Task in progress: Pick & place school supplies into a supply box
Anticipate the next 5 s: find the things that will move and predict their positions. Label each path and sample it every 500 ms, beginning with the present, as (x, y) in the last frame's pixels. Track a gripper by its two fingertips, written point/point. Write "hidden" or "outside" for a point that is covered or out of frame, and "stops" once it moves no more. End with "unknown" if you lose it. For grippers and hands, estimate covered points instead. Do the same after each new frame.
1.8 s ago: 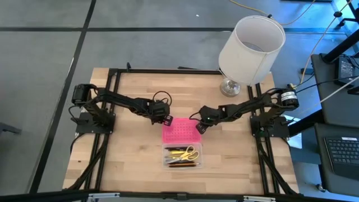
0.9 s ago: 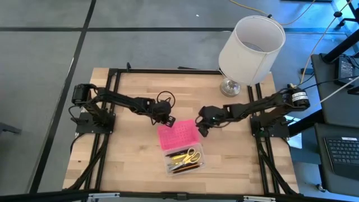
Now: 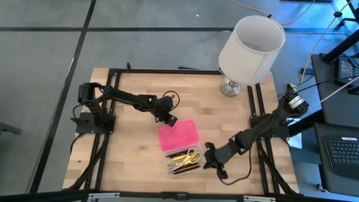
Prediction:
robot's left gripper: (173, 123)/(173, 123) (172, 123)/(172, 123) (173, 126)/(174, 126) (181, 124)/(181, 125) (183, 135)/(183, 135) (177, 146)/(177, 146) (178, 147)/(178, 147) (180, 146)/(180, 146) stops
robot's right gripper: (204, 168)/(204, 167) (198, 174)/(198, 174) (194, 170)/(194, 170) (193, 169)/(193, 169) (192, 164)/(192, 164) (190, 162)/(190, 162) (194, 164)/(194, 164) (199, 168)/(199, 168) (204, 169)/(204, 169) (218, 178)/(218, 178) (211, 168)/(210, 168)

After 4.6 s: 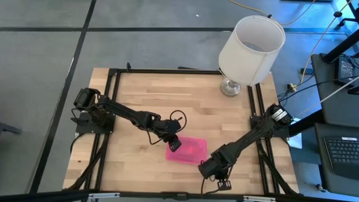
supply box with pink lid: (186, 150) (186, 150) (187, 151) (186, 144) (186, 141) stops
robot's left gripper: (180, 144)/(180, 144) (179, 144)/(179, 145) (177, 147)/(177, 147) (177, 141)/(177, 142) (178, 132)/(178, 132) (167, 130)/(167, 130) (152, 124)/(152, 124) (144, 118)/(144, 118) (138, 114)/(138, 114) (137, 109)/(136, 109) (138, 99)/(138, 99)
robot's right gripper: (220, 179)/(220, 179) (205, 162)/(205, 162) (195, 155)/(195, 154) (194, 146)/(194, 146) (199, 140)/(199, 140) (223, 133)/(223, 132) (227, 142)/(227, 141) (235, 135)/(235, 134) (242, 129)/(241, 128) (242, 131)/(241, 130) (237, 132)/(236, 131)

